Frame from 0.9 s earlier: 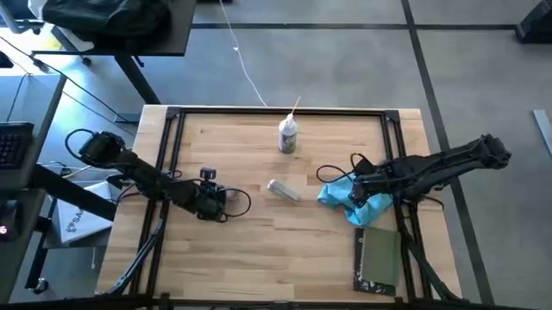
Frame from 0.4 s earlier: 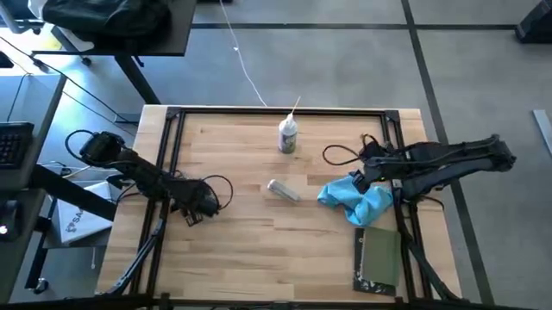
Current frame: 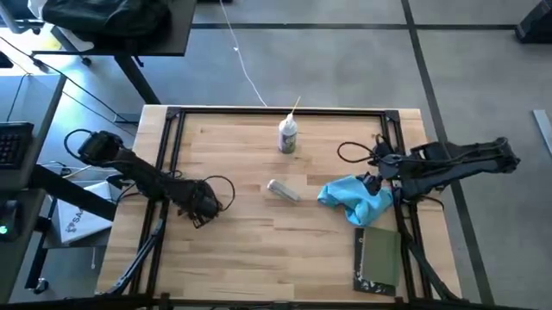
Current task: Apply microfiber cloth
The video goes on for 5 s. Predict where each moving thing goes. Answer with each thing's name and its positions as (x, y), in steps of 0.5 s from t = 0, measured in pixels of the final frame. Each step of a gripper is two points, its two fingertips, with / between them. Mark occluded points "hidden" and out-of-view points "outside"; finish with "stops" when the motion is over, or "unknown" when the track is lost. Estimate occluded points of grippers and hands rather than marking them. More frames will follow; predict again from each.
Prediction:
left gripper: (204, 201)/(194, 189) (214, 195)/(203, 183) (226, 182)/(218, 172) (238, 170)/(234, 161) (235, 165)/(234, 157) (226, 169)/(225, 159) (217, 177)/(217, 173) (218, 181)/(218, 179) stops
right gripper: (365, 185)/(358, 176) (367, 189)/(358, 178) (364, 183)/(360, 173) (362, 178)/(362, 167) (358, 176)/(358, 170) (349, 178)/(349, 175) stops

